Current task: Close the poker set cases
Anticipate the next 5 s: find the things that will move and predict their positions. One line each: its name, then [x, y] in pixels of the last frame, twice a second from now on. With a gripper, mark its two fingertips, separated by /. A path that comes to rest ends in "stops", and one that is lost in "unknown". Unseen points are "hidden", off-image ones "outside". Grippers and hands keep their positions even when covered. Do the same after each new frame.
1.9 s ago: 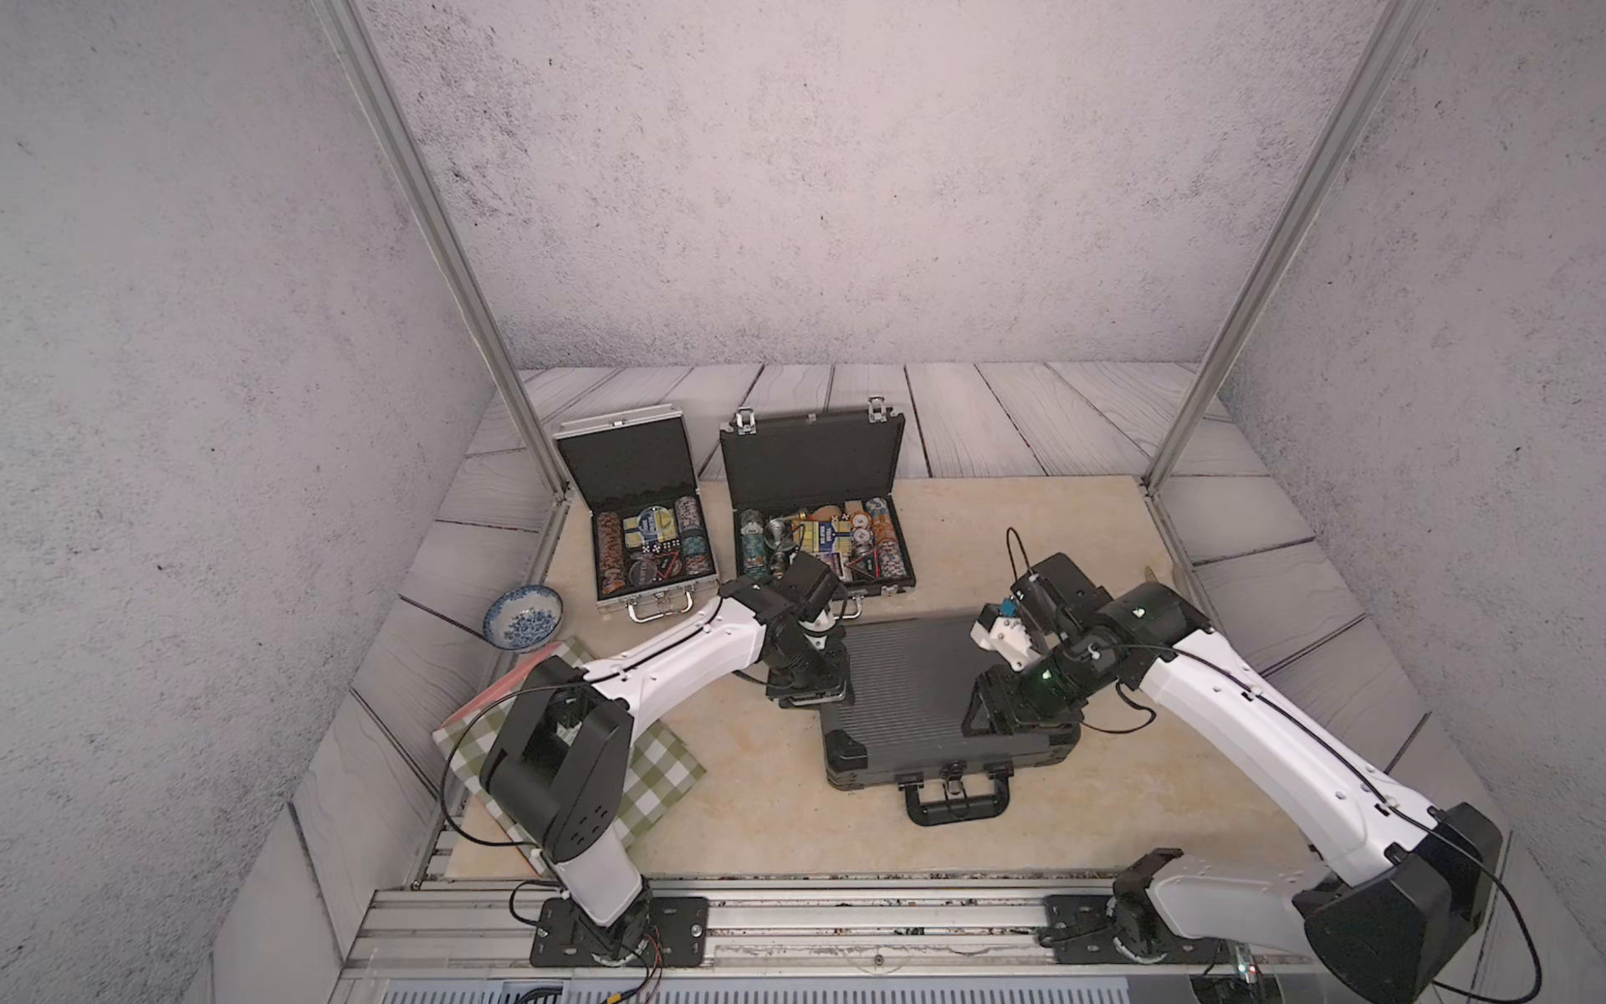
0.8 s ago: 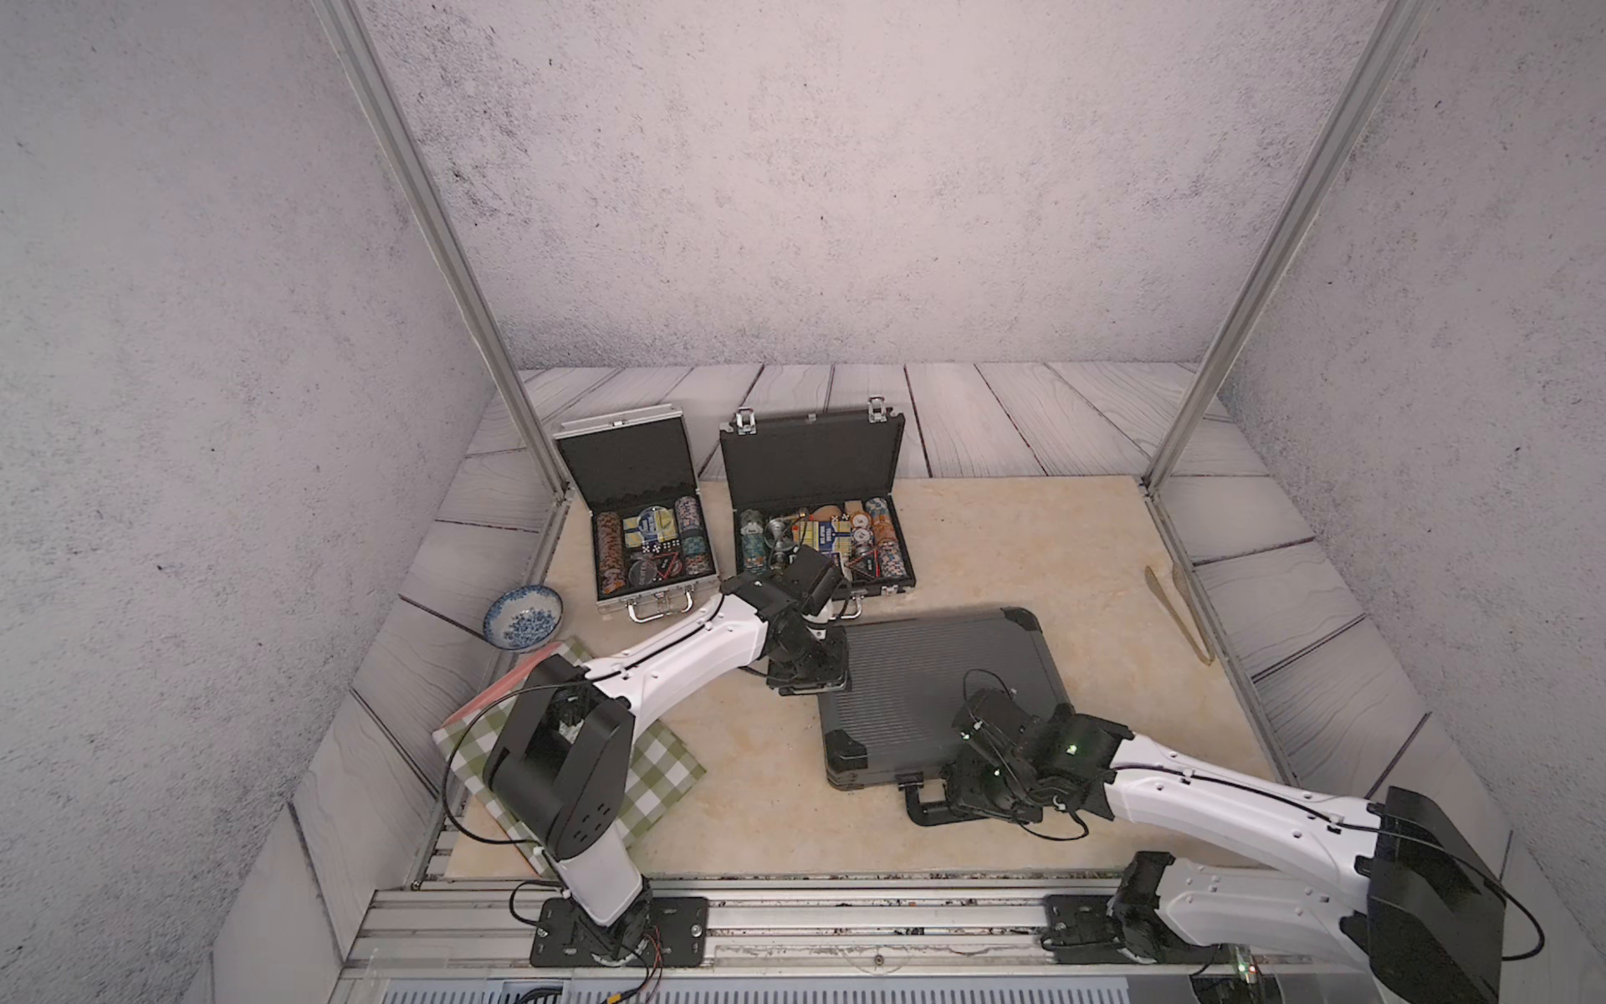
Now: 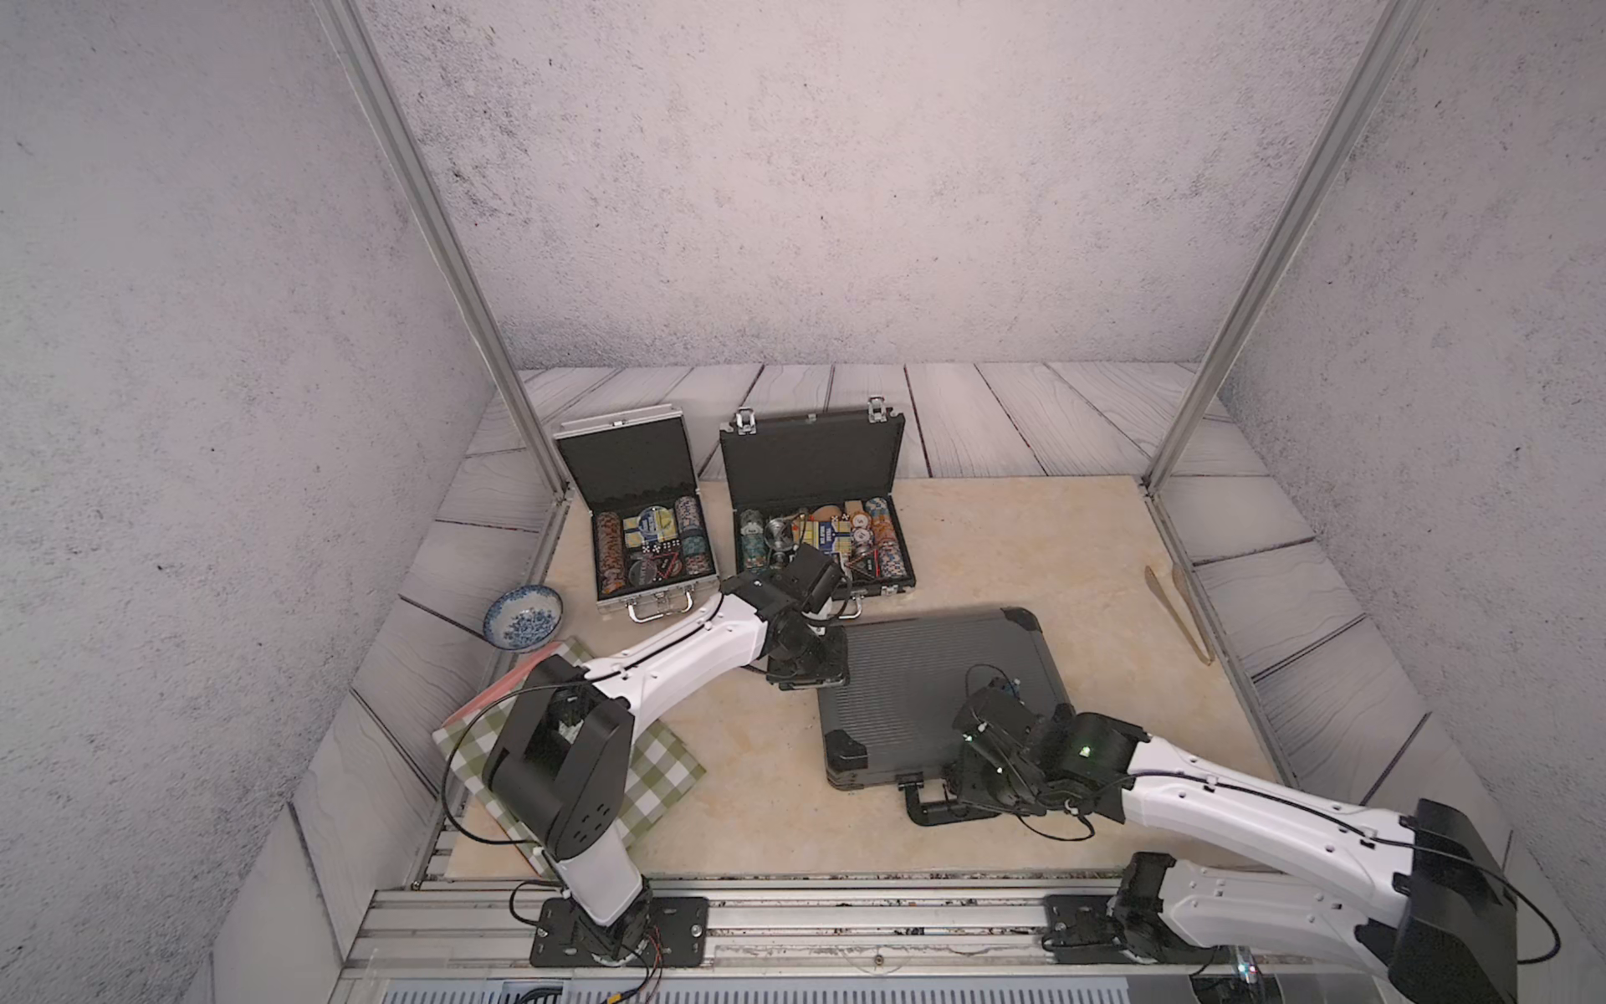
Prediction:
robot's right gripper: [954, 779]/[980, 785] [1002, 686]/[1041, 695] [1021, 683]/[1068, 700] [1024, 690]/[1063, 710] [1021, 671]/[1052, 688] [1022, 662]/[1049, 678] [1019, 649]/[1043, 664] [1017, 633]/[1037, 646] [1021, 631]/[1040, 644] [1020, 638]/[1043, 655] [1015, 653]/[1050, 677]

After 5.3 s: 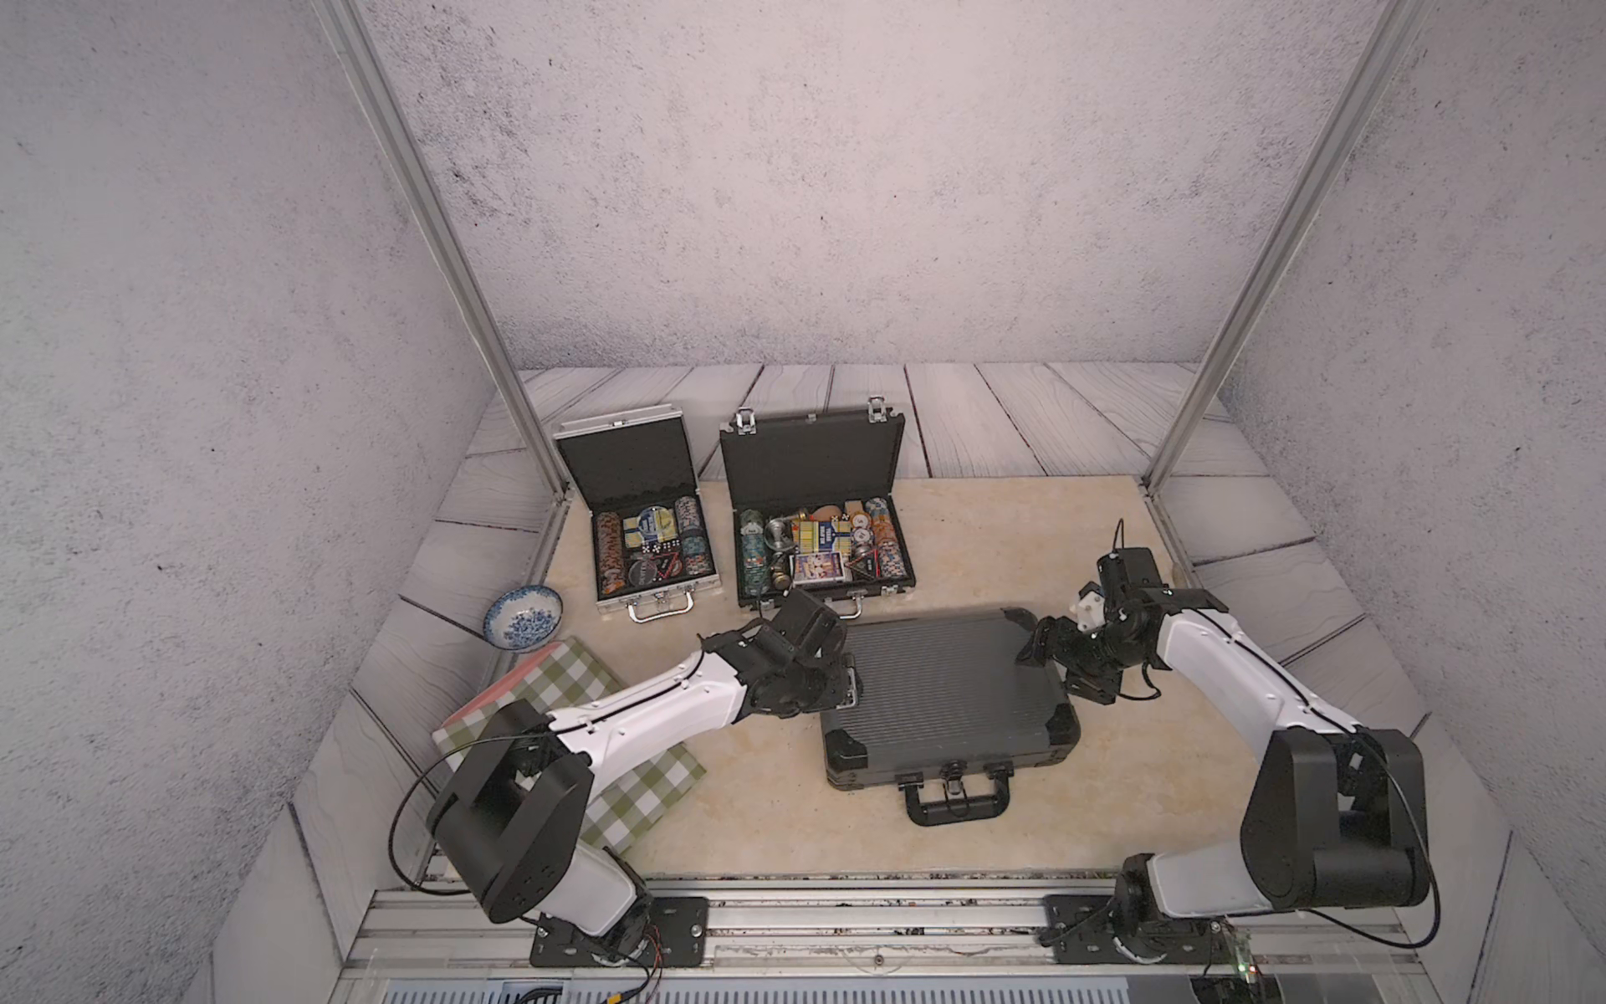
large dark grey poker case: [946, 700] [946, 700] [950, 698] [964, 689] [996, 665] [996, 665] [996, 665] [996, 665] [977, 659] [946, 654] [940, 662]
robot's left gripper: [817, 695]/[860, 688] [824, 713]/[868, 702] [830, 712]/[869, 700] [856, 696]/[893, 682] [878, 654]/[909, 643] [877, 637]/[901, 629] [877, 636]/[899, 629] [877, 635]/[900, 628] [863, 631]/[887, 624] [836, 627]/[860, 618] [821, 635]/[852, 627]
robot's right gripper: [1018, 659]/[1060, 685] [1021, 659]/[1068, 688] [1017, 662]/[1053, 687] [1042, 650]/[1075, 676] [1059, 628]/[1094, 649] [1050, 611]/[1092, 631] [1053, 627]/[1097, 655] [1050, 628]/[1084, 649] [1028, 612]/[1060, 629] [1002, 604]/[1033, 618] [995, 640]/[1037, 659]

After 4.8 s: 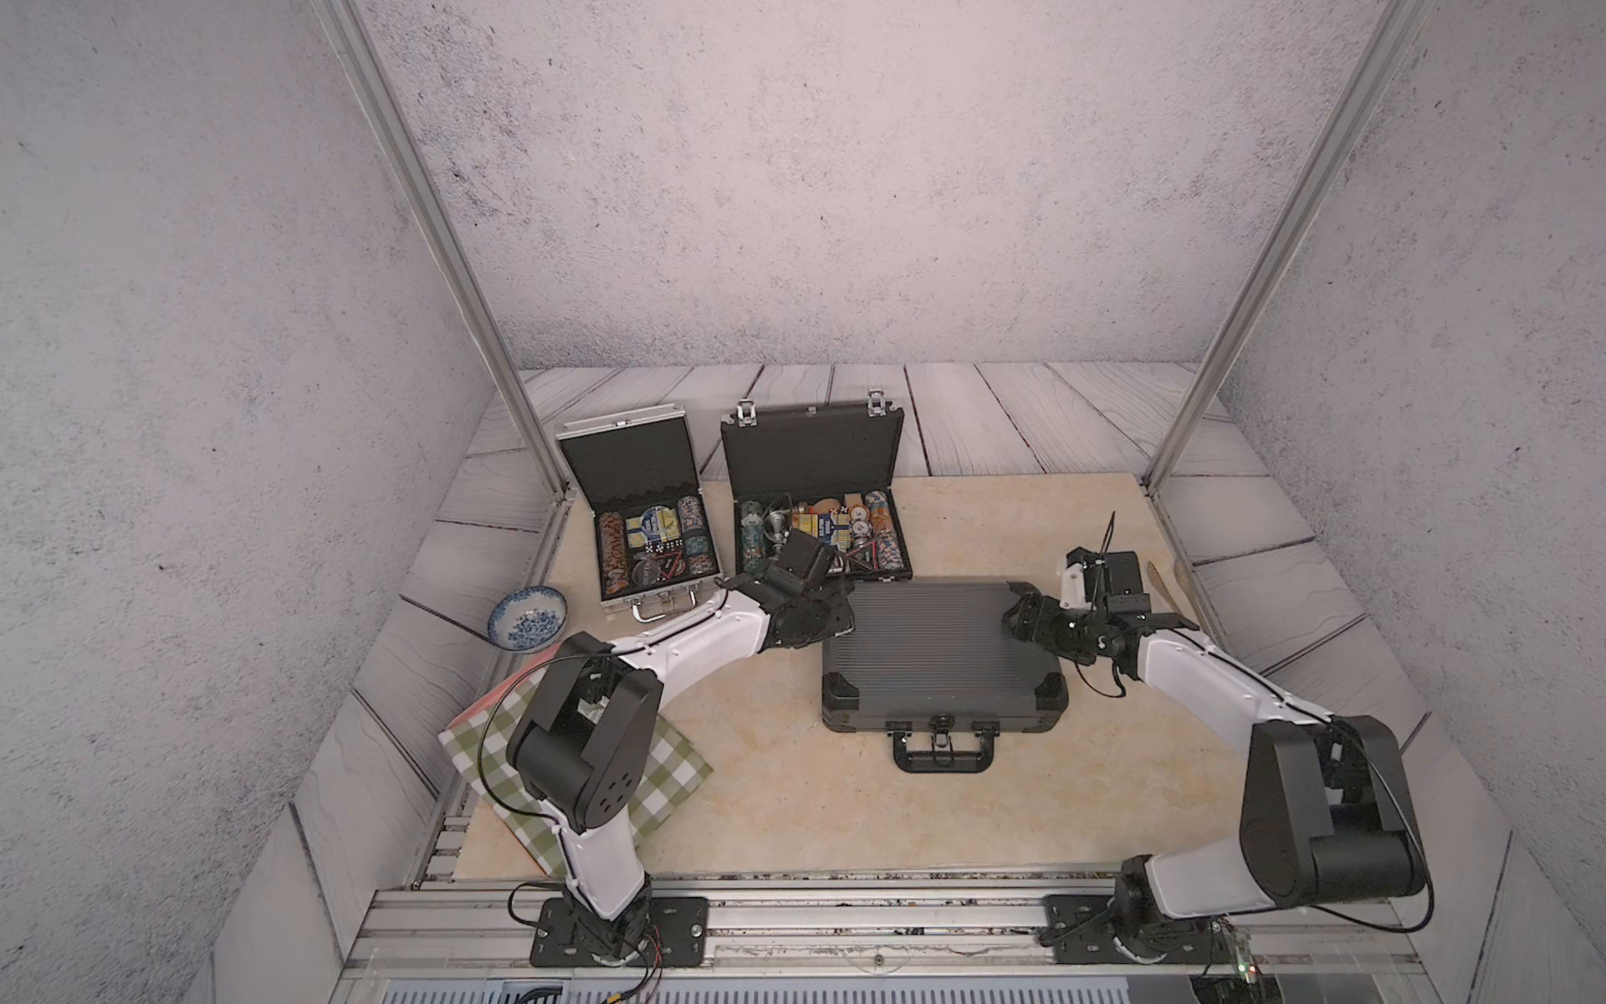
robot's left gripper: [829, 629]/[856, 620] [817, 656]/[851, 650] [790, 665]/[828, 663] [825, 687]/[867, 688] [886, 746]/[943, 748] [918, 774]/[970, 774] [930, 776]/[980, 771] [932, 776]/[978, 765] [938, 760]/[982, 746] [928, 735]/[974, 724] [933, 725]/[980, 716]
robot's right gripper: [999, 621]/[1037, 637] [1003, 655]/[1046, 678] [1009, 641]/[1056, 665] [1013, 662]/[1057, 684] [962, 652]/[990, 663] [958, 690]/[976, 698] stops

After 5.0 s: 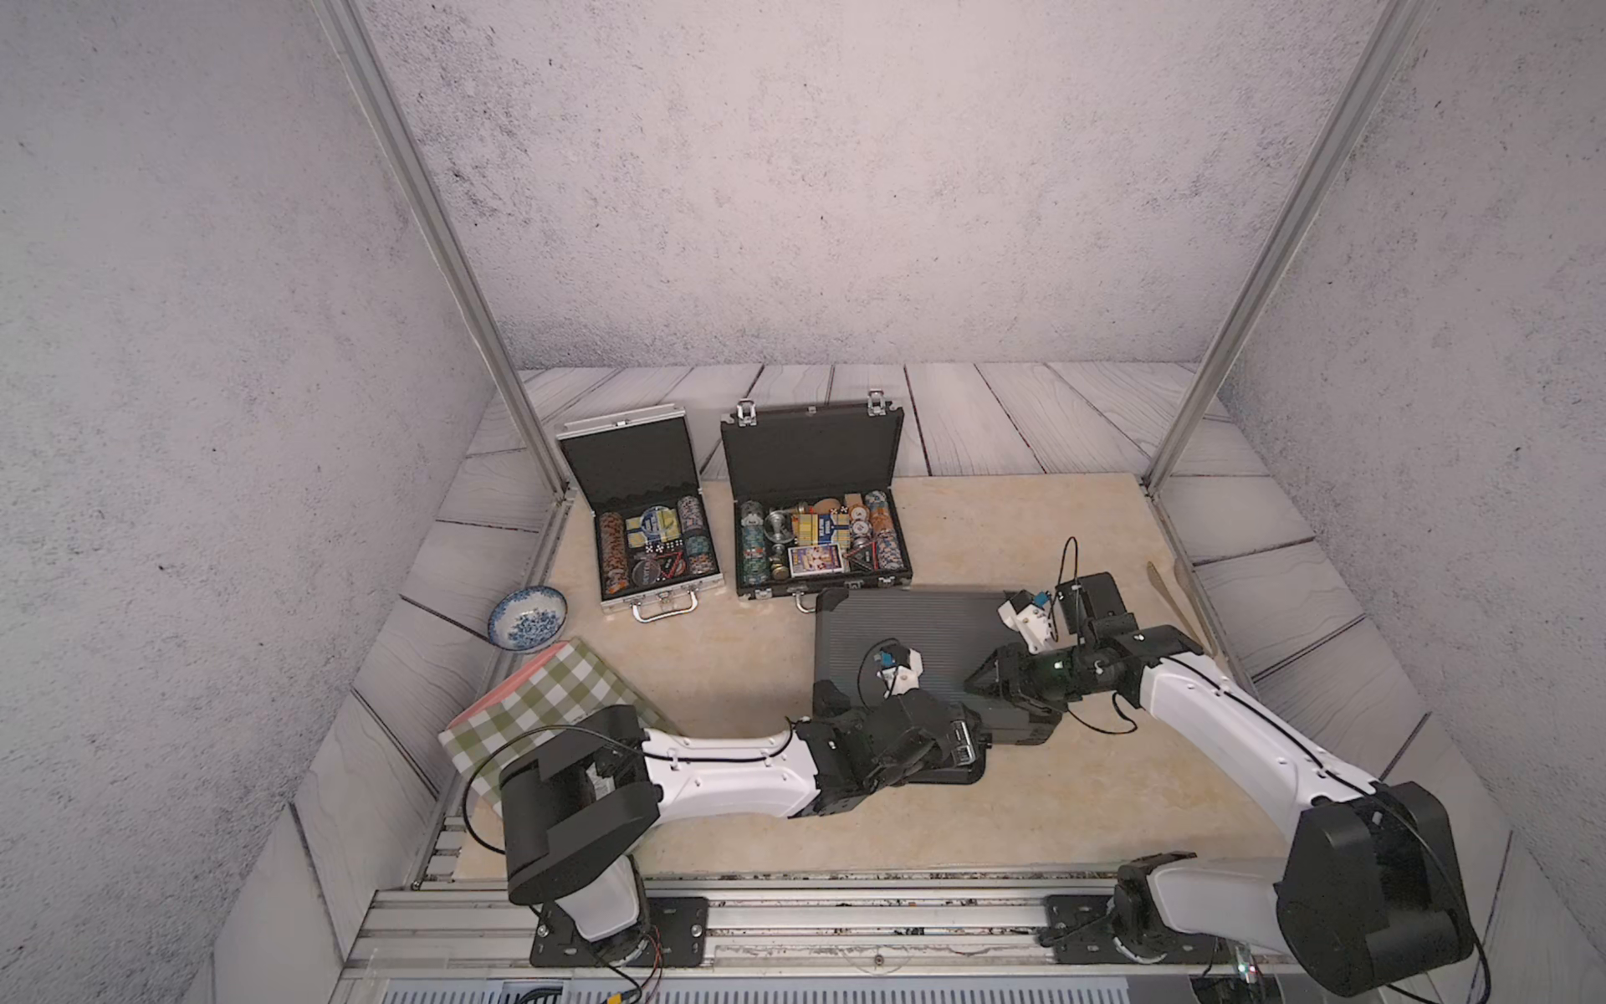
robot's left gripper: [931, 727]/[978, 719] [879, 748]/[916, 755] [830, 790]/[883, 799] [878, 763]/[929, 771] [894, 759]/[938, 763] [907, 739]/[950, 743] [891, 749]/[918, 752] [913, 757]/[923, 757] [930, 754]/[936, 753] stops

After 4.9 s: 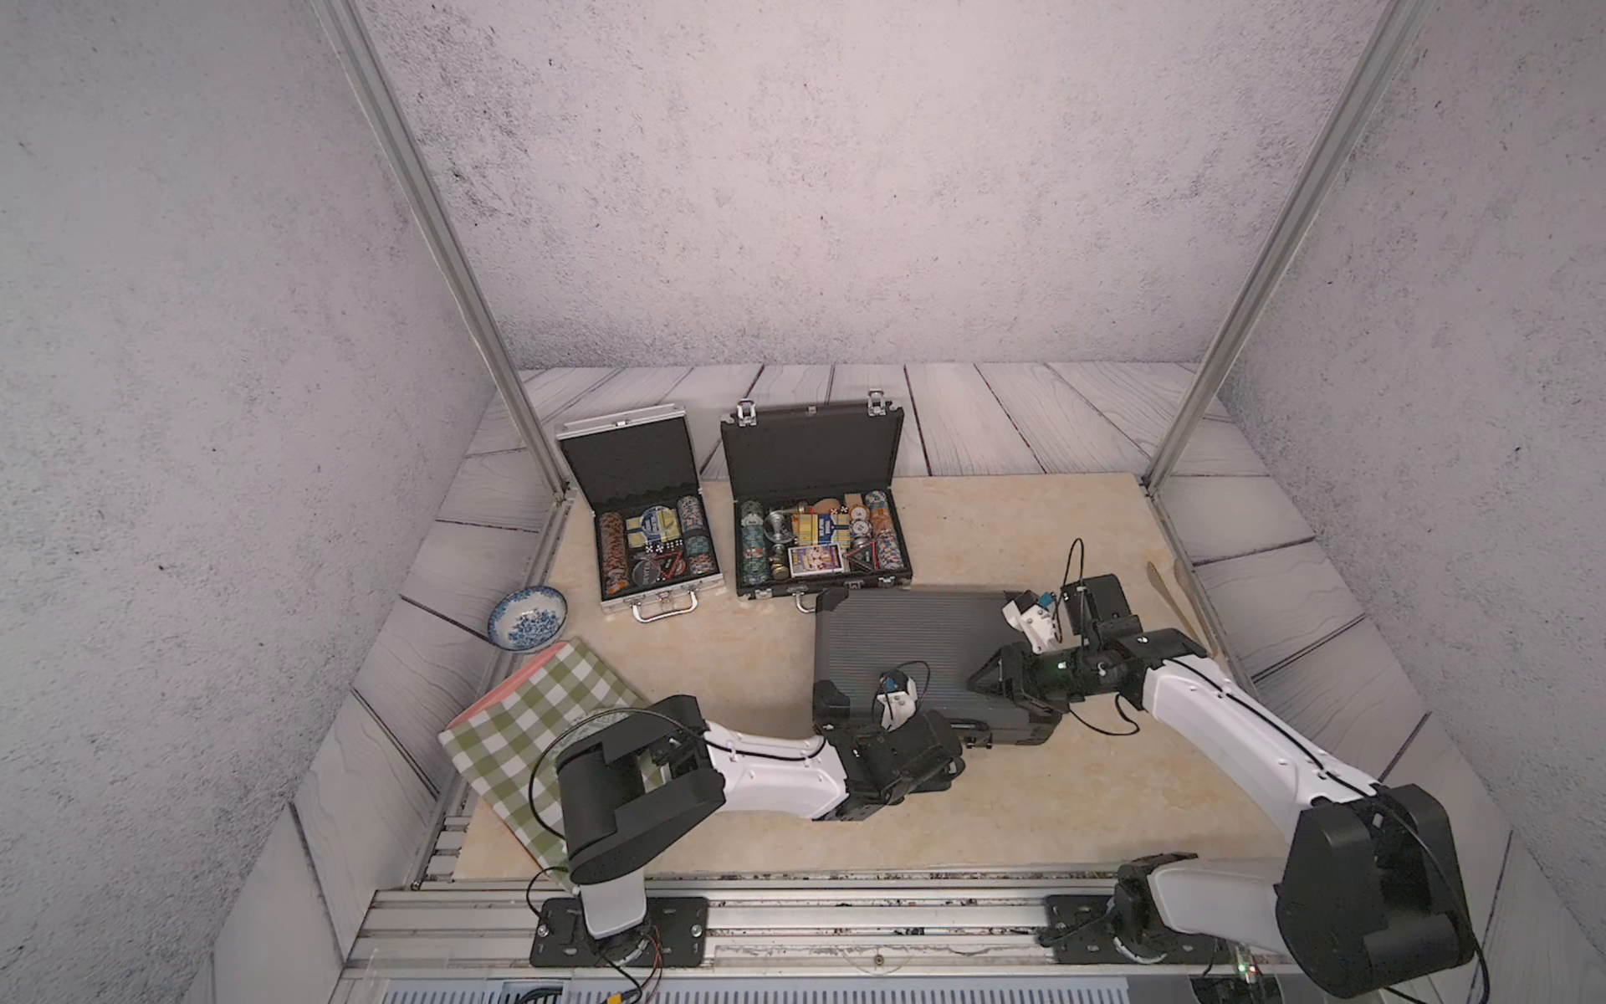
robot's left gripper: [931, 755]/[931, 755] [937, 756]/[937, 756] [933, 757]/[933, 757] [932, 758]/[932, 758] [932, 760]/[932, 760] [910, 754]/[910, 754] [882, 771]/[882, 771] [910, 788]/[910, 788] [934, 767]/[934, 767] stops

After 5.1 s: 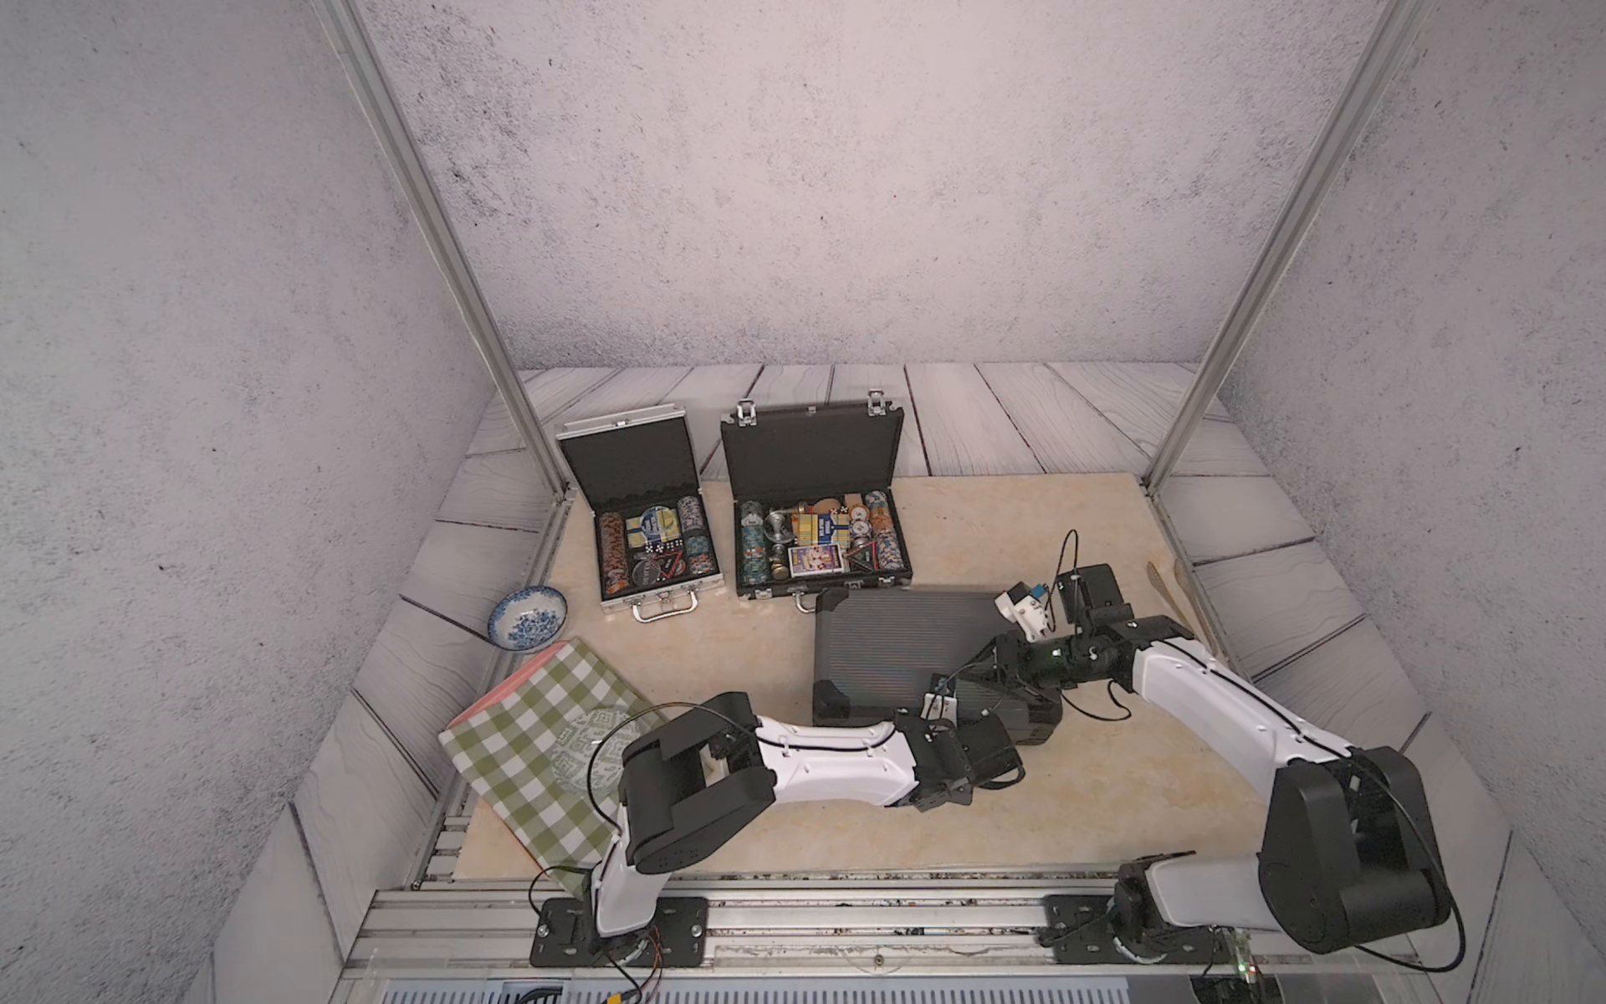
robot's left gripper: [936, 762]/[936, 762] [932, 757]/[932, 757] [933, 760]/[933, 760] [932, 762]/[932, 762] [909, 768]/[909, 768] [905, 746]/[911, 748] [935, 767]/[935, 767] [931, 762]/[931, 762] [935, 754]/[935, 754] [933, 756]/[933, 756] [958, 749]/[958, 749]

